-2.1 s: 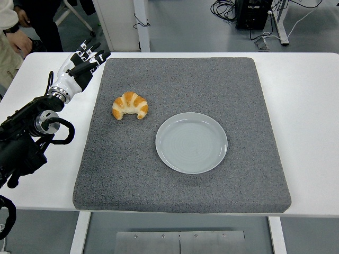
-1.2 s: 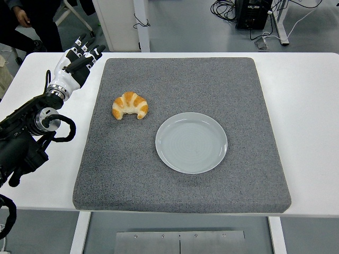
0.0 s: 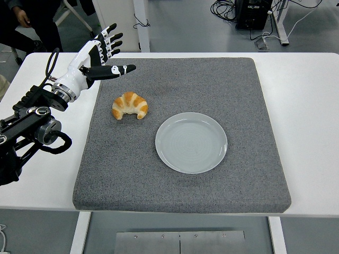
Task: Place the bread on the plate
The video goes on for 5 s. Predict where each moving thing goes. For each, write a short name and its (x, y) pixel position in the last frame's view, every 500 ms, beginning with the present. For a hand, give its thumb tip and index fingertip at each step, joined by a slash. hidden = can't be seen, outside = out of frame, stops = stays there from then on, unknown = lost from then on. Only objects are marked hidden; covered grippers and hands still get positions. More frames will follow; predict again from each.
croissant: (130, 105) (130, 105) (130, 105) (130, 105) (130, 105) (130, 105) (130, 104) (130, 101) (130, 85) (117, 51) (118, 27)
black and white robot hand: (135, 67)/(116, 24) (145, 99)/(134, 48) (137, 114)/(134, 66) (132, 115)/(131, 69) (133, 114)/(134, 70) (137, 115)/(138, 73) (136, 113)/(136, 72) (138, 111)/(141, 87) (136, 93)/(140, 76) (123, 62)/(130, 43) (125, 39)/(134, 19)

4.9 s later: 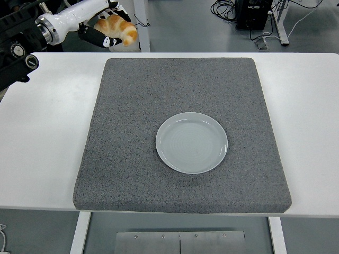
croissant: (115, 30) (127, 21) (158, 35) (197, 57) (216, 91) (204, 122) (199, 133) (198, 137) (195, 142) (193, 140) (193, 140)
black and white robot hand: (122, 41)/(130, 21) (133, 34)/(145, 13) (162, 48)/(179, 28) (199, 70)/(219, 53) (217, 103)/(239, 90) (206, 131)/(225, 122) (201, 141)/(218, 131) (199, 146)/(216, 136) (196, 151)/(215, 137) (190, 152)/(224, 121) (191, 137)/(230, 100)

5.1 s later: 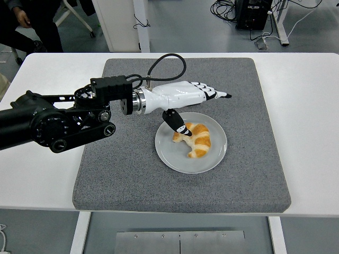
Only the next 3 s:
black and white robot hand: (191, 134)/(231, 96) (192, 73)/(218, 11) (183, 45)/(174, 4) (162, 38)/(150, 0) (149, 34)/(127, 4) (137, 36)/(115, 14) (130, 41)/(108, 23)

